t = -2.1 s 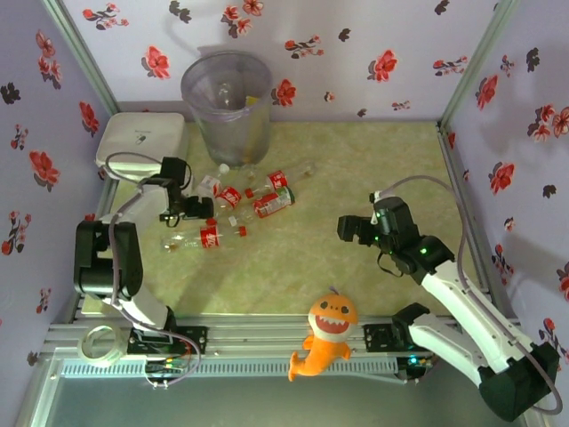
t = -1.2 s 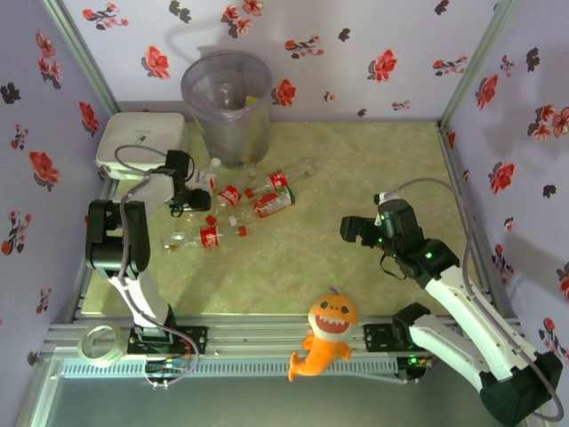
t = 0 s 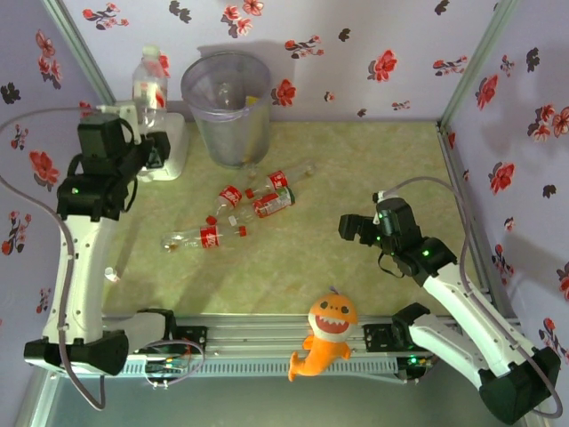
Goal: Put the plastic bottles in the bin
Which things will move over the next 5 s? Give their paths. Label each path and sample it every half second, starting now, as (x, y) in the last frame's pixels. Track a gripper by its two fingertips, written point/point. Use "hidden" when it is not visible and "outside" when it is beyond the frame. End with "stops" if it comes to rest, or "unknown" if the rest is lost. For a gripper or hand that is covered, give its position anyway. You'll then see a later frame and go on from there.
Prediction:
clear bottle with white cap and white label: (150, 100) (171, 55) (197, 39) (208, 56) (218, 80) (226, 101) stops
robot's left gripper: (140, 140)/(160, 137) (158, 91)/(175, 90) (182, 69)/(196, 69) (208, 86)/(220, 88) (204, 90)/(227, 96) (204, 89)/(229, 94) (195, 79)/(227, 86) (165, 160)/(200, 160) (164, 240)/(188, 216) (172, 254)/(180, 225) (176, 254)/(180, 231)
robot's right gripper: (346, 220)/(378, 223) (349, 222)/(380, 225) (355, 227)/(387, 231) (359, 229)/(391, 233) (360, 230)/(392, 233) (360, 230)/(392, 234) (360, 230)/(393, 234) (354, 227)/(387, 229) (347, 224)/(380, 225) (351, 225)/(384, 226) (353, 226)/(386, 227)

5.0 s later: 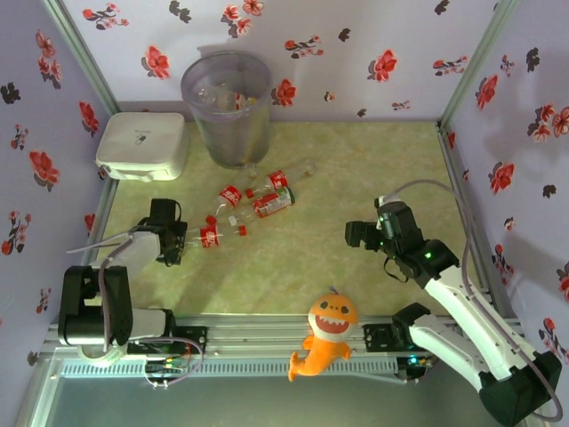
clear cola bottle with red cap: (203, 237) (199, 233) (196, 230) (188, 174) (179, 109) (180, 62) (216, 80) (238, 98) (238, 113) stops
robot's left gripper: (176, 254)/(179, 232) (175, 253)/(178, 235) (167, 242)/(169, 224) (152, 208)/(154, 189) (120, 111)/(124, 92) (145, 37)/(161, 26) (210, 43)/(230, 42) (227, 69)/(246, 72) (223, 78)/(255, 83) (222, 71)/(255, 76) (174, 74)/(215, 78)

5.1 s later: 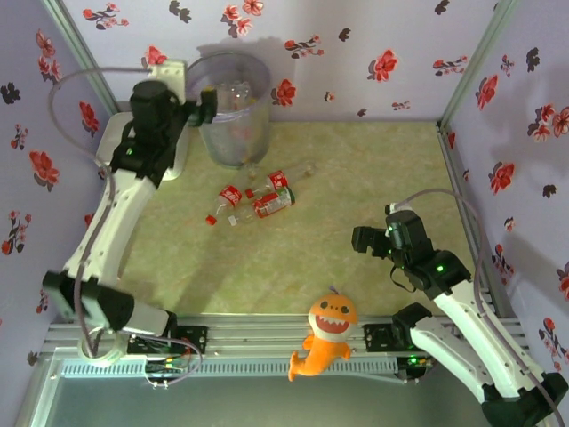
clear cola bottle with red cap: (233, 192) (233, 192) (233, 192) (233, 192) (232, 190) (227, 162) (219, 125) (213, 92) (216, 79) (219, 66) (221, 63)
robot's left gripper: (167, 87)/(207, 89) (178, 181)/(206, 179) (203, 201)/(229, 199) (215, 204)/(237, 203) (217, 203)/(234, 203) (210, 194)/(227, 194) (200, 172)/(218, 174) (189, 101)/(209, 104) (186, 73)/(205, 77) (195, 60)/(214, 64) (197, 68)/(222, 76)

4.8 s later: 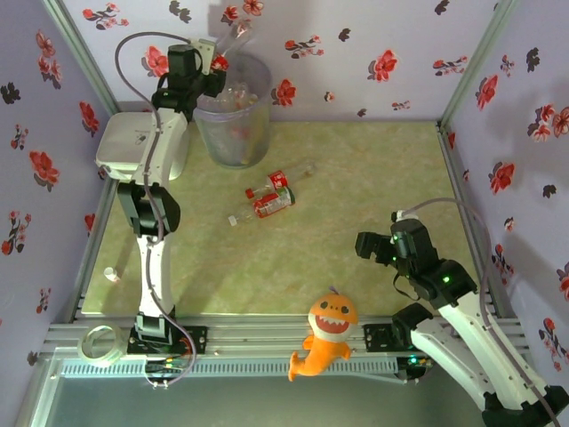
clear cola bottle with red cap: (221, 59) (220, 73) (218, 89) (216, 105) stops
bottle with red and green label: (263, 206) (263, 206) (263, 206) (263, 206) (263, 206) (263, 206) (264, 206) (265, 206) (266, 206) (266, 195) (262, 174)
clear cola bottle with red cap: (282, 179) (282, 179) (282, 179) (282, 179) (282, 179) (282, 179) (280, 177) (278, 174) (276, 171) (272, 167) (268, 163)
robot's left gripper: (200, 69)/(218, 74) (197, 69)/(227, 80) (198, 56)/(227, 64) (191, 76)/(221, 83) (188, 133)/(217, 142) (219, 189)/(245, 199) (239, 205)/(262, 217) (240, 212)/(262, 223) (244, 214)/(260, 222) (245, 216)/(260, 223) (240, 189)/(256, 198)
robot's right gripper: (364, 237)/(396, 243) (363, 238)/(396, 243) (364, 237)/(396, 243) (365, 236)/(397, 242) (360, 231)/(392, 237) (354, 226)/(385, 232) stops

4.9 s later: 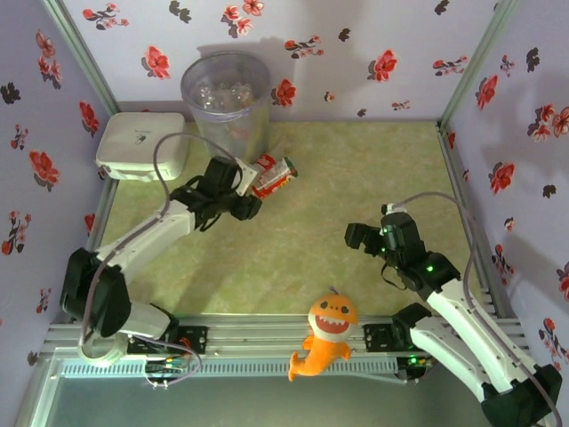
bottle with red and green label: (266, 185) (248, 132) (231, 79) (225, 66) (223, 67) (221, 68) (225, 74) (227, 77) (224, 78) stops
robot's left gripper: (241, 194)/(256, 203) (222, 136)/(241, 146) (208, 88)/(227, 93) (197, 64)/(216, 67) (199, 75)/(217, 78) (195, 78)/(226, 84) (198, 74)/(229, 78) (200, 64)/(221, 61) (205, 79)/(224, 77) (182, 54)/(212, 54) (194, 142)/(221, 144)
robot's right gripper: (353, 228)/(383, 234) (353, 227)/(383, 234) (359, 230)/(389, 238) (362, 236)/(393, 244) (363, 237)/(394, 245) (363, 237)/(394, 245) (364, 237)/(394, 246) (367, 238)/(398, 246) (366, 238)/(397, 246) (364, 235)/(395, 243) (362, 231)/(393, 239)

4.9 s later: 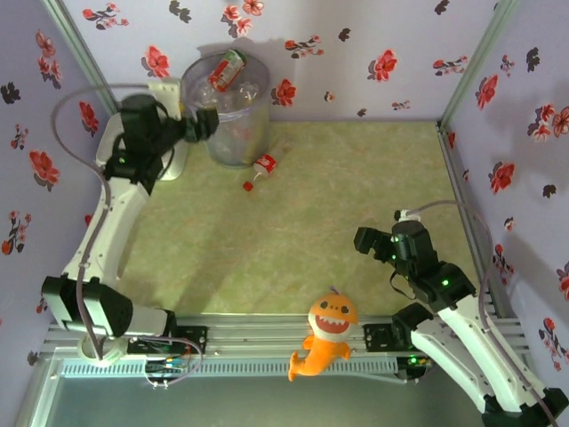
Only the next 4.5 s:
clear cola bottle with red cap: (268, 163) (268, 163) (268, 162) (269, 160) (268, 161) (276, 200) (285, 244) (292, 258) (301, 258) (292, 253)
robot's left gripper: (183, 106)/(212, 109) (215, 174)/(238, 174) (236, 185)/(255, 184) (241, 182)/(253, 180) (242, 185)/(250, 184) (245, 198)/(252, 198) (228, 226)/(244, 227) (247, 240)/(276, 237) (272, 258)/(302, 258) (273, 262)/(301, 262)
robot's right gripper: (363, 232)/(393, 240) (362, 230)/(392, 239) (366, 234)/(396, 242) (367, 236)/(397, 244) (367, 236)/(398, 244) (365, 235)/(396, 244) (360, 231)/(391, 239) (350, 236)/(379, 242) (352, 235)/(381, 241) (354, 233)/(384, 240)

